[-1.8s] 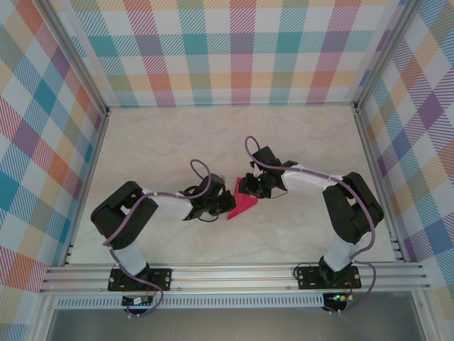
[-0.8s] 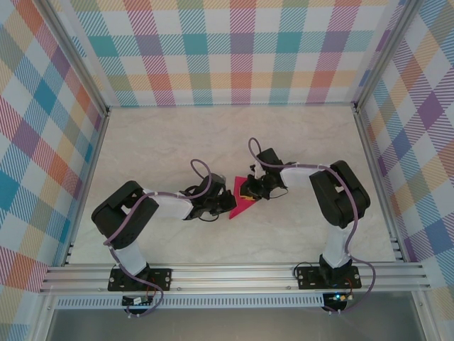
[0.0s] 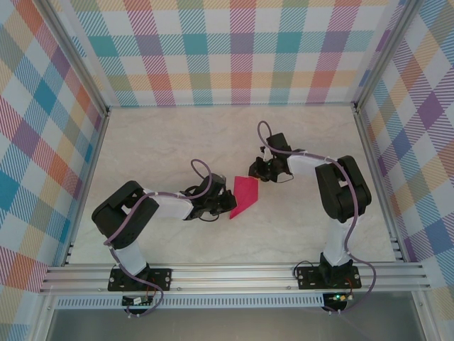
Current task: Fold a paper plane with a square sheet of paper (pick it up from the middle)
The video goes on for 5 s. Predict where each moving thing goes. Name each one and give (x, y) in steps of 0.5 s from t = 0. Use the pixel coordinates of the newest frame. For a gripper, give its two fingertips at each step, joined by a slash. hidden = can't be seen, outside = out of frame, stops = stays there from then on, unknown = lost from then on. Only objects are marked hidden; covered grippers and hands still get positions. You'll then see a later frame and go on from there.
robot's left gripper: (235, 204)/(235, 204) (235, 204)/(235, 204) (235, 204)/(235, 204) (235, 204)/(235, 204) (235, 204)/(235, 204) (233, 202)/(237, 201) (237, 205)/(241, 204) (235, 209)/(239, 208) (235, 210)/(239, 209) (234, 213)/(240, 212) (230, 213)/(235, 212)
robot's right gripper: (249, 175)/(252, 176) (245, 184)/(247, 185) (251, 177)/(253, 178) (253, 172)/(255, 173) (242, 193)/(243, 194) stops

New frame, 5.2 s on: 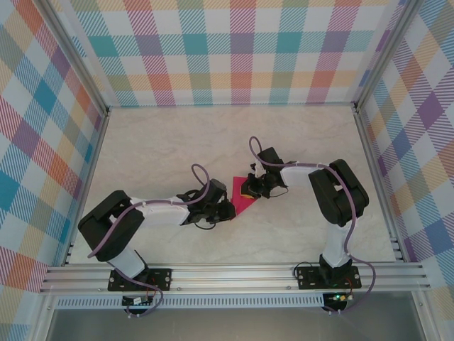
robot's right gripper: (241, 195)/(242, 195) (241, 195)/(242, 195) (241, 195)/(242, 195) (241, 195)/(242, 195) (241, 195)/(242, 195) (241, 195)/(241, 195) (241, 195)/(242, 195) (241, 195)/(242, 195) (241, 194)/(242, 195) (239, 198)/(240, 198) (237, 204)/(238, 204)

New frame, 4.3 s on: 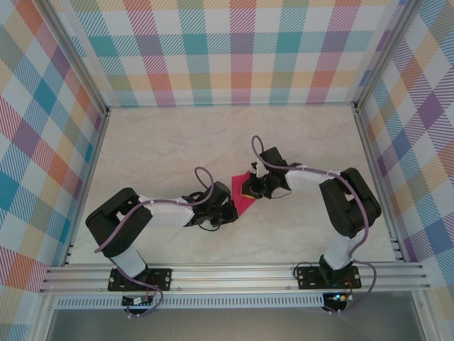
red folded paper: (242, 194) (242, 194) (243, 195) (242, 195) (242, 195) (241, 193) (239, 187) stops
robot's left gripper: (236, 217)/(236, 217) (236, 217)/(236, 217) (236, 211)/(237, 211) (236, 214)/(237, 213) (235, 219)/(236, 218) (234, 223)/(235, 223) (227, 205)/(229, 204) stops
robot's right gripper: (241, 194)/(242, 195) (238, 204)/(238, 204) (237, 204)/(238, 204) (237, 204)/(238, 204) (237, 204)/(237, 204) (237, 204)/(237, 204) (234, 193)/(234, 193) (234, 192)/(234, 192) (233, 192)/(234, 193) (230, 199)/(231, 199) (233, 195)/(233, 195)

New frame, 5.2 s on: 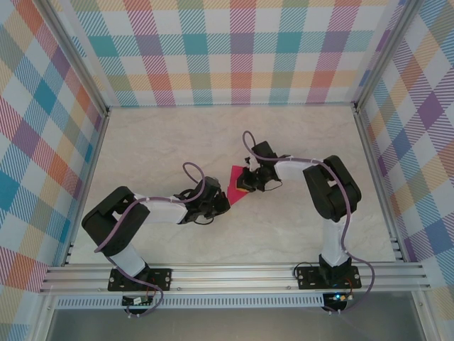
red folded paper: (238, 185) (238, 184) (238, 184) (237, 182) (234, 177) (227, 166) (226, 163) (223, 164) (208, 169) (194, 174) (189, 178)
robot's left gripper: (227, 206)/(227, 206) (224, 206)/(229, 204) (209, 197)/(223, 192) (196, 201)/(213, 192) (199, 200)/(215, 189) (211, 183)/(220, 172) (217, 180)/(222, 169) (218, 174)/(220, 169) (218, 173)/(218, 173) (200, 175)/(200, 175) (176, 181)/(177, 181)
robot's right gripper: (237, 188)/(238, 188) (244, 177)/(251, 180) (237, 184)/(244, 188) (233, 183)/(237, 186) (230, 176)/(230, 176) (224, 165)/(224, 165) (222, 162)/(222, 162) (222, 162)/(223, 163) (223, 163)/(227, 167) (242, 163)/(256, 169) (253, 172)/(268, 179)

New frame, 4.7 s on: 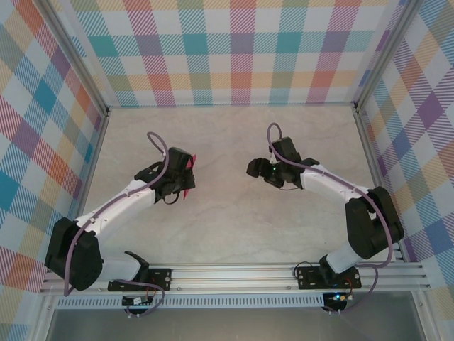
red folded paper: (188, 176) (190, 180) (192, 184) (193, 186) (192, 186) (194, 187) (201, 189) (209, 188) (219, 183) stops
robot's left gripper: (186, 179)/(187, 179) (179, 184)/(180, 184) (196, 193)/(203, 194) (190, 182)/(212, 182) (150, 196)/(174, 186) (148, 204)/(168, 189) (150, 204)/(170, 190) (159, 203)/(178, 189) (164, 202)/(182, 189) (165, 203)/(183, 189) (170, 199)/(186, 186)
robot's right gripper: (249, 171)/(263, 178) (254, 174)/(270, 180) (256, 175)/(272, 182) (253, 178)/(268, 183) (204, 191)/(214, 190) (194, 198)/(201, 197) (192, 197)/(194, 197) (217, 197)/(218, 196) (221, 184)/(229, 182) (215, 193)/(219, 191) (225, 194)/(229, 193)

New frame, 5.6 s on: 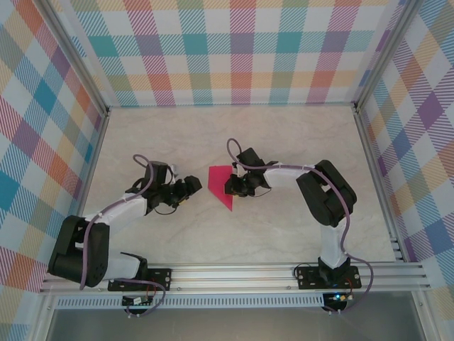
robot's left gripper: (189, 196)/(201, 187) (206, 195)/(214, 189) (209, 189)/(217, 184) (215, 188)/(217, 187) (216, 189)/(217, 189) (218, 183)/(219, 183) (217, 184)/(218, 184) stops
robot's right gripper: (226, 192)/(230, 193) (227, 192)/(230, 193) (227, 192)/(230, 193) (227, 192)/(232, 194) (232, 183)/(244, 183) (228, 195)/(239, 187) (220, 203)/(228, 193) (222, 199)/(226, 193) (222, 198)/(226, 192) (223, 192)/(224, 190) (219, 192)/(222, 188)

